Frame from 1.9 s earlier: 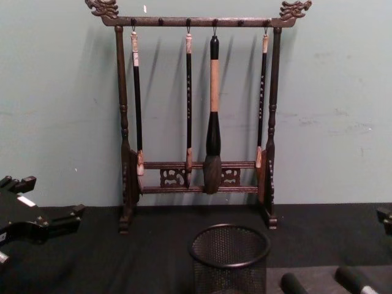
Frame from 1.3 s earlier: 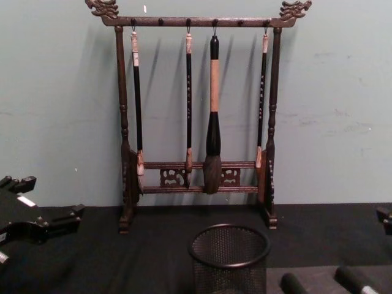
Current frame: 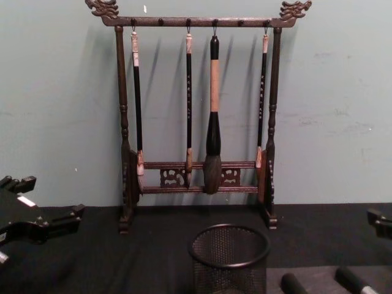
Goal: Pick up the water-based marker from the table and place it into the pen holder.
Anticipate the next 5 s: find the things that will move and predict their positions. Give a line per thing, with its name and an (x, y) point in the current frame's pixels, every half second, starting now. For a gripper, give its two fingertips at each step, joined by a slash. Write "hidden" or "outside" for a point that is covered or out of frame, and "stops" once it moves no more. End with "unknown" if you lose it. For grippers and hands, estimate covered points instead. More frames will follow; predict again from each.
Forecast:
silver marker with black cap: (366, 292) (366, 292) (366, 292) (366, 292) (366, 292) (366, 292) (366, 292) (366, 292) (366, 292) (365, 292) (370, 285)
robot's right gripper: (373, 215)/outside (365, 231)/outside (355, 263)/outside (350, 282)/(391, 259) outside/(389, 274) outside/(385, 280) outside/(384, 283) outside/(381, 286) outside/(372, 290) outside/(370, 292) (356, 282)/(365, 277)

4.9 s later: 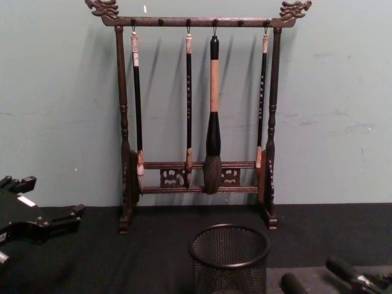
silver marker with black cap: (370, 289) (371, 270) (371, 244) (355, 206) (315, 186) (276, 192) (241, 195) (221, 190) (206, 190) (214, 228) (218, 259)
robot's right gripper: (358, 286)/(367, 281) (352, 261)/(361, 256) (352, 237)/(361, 233) (336, 198)/(345, 193) (296, 174)/(305, 169) (256, 179)/(266, 174) (223, 184)/(232, 178) (203, 178)/(213, 172) (188, 179)/(197, 173) (186, 180)/(199, 172) (175, 186)/(208, 166)

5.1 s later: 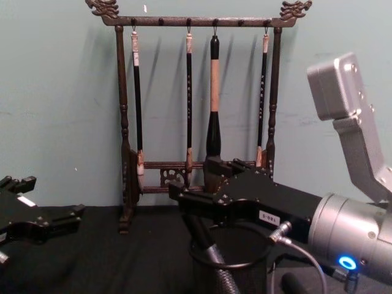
robot's right gripper: (173, 188)/(210, 165) (171, 190)/(213, 163) (195, 185)/(237, 160) (238, 184)/(283, 161) (273, 183)/(322, 162) (279, 200)/(329, 180) (288, 210)/(339, 193) (286, 238)/(335, 220) (285, 266)/(333, 249) (283, 283)/(330, 265) outside/(328, 277)

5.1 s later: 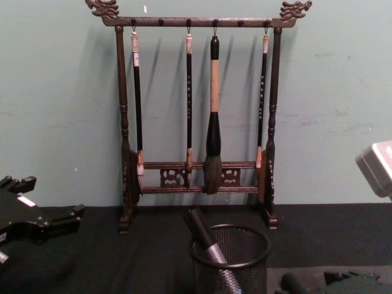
silver marker with black cap: (298, 292) (298, 292) (298, 292) (298, 292) (298, 292) (296, 293) (300, 290) (315, 276) (317, 248) (311, 226) (291, 208)
robot's right gripper: outside/(328, 278) outside/(327, 287) outside/(328, 291) outside/(326, 290) outside/(317, 293) outside outside/(308, 289) (295, 261)/(306, 257) (298, 232)/(309, 227) (293, 205)/(304, 201) (272, 187)/(283, 184)

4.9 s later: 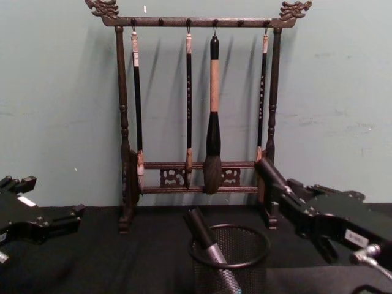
silver marker with black cap: (217, 257) (217, 257) (217, 257) (217, 257) (217, 257) (217, 257) (221, 257) (225, 256) stops
silver marker with black cap: (296, 210) (269, 198) (241, 186) (225, 185) (214, 184) (210, 187) (212, 223) (214, 260) stops
robot's right gripper: (278, 192)/(289, 188) (246, 171)/(257, 168) (224, 167)/(235, 164) (207, 167)/(218, 163) (196, 167)/(207, 164) (191, 170)/(202, 166) (188, 171)/(204, 165) (176, 175)/(213, 162) (176, 178)/(221, 161) (191, 175)/(236, 161) (222, 178)/(267, 165)

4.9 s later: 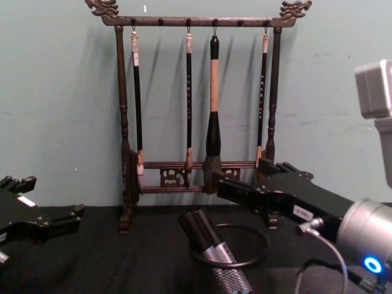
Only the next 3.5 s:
robot's right gripper: (216, 177)/(261, 164) (245, 182)/(290, 170) (271, 198)/(317, 185) (281, 213)/(327, 200) (286, 222)/(332, 208) stops

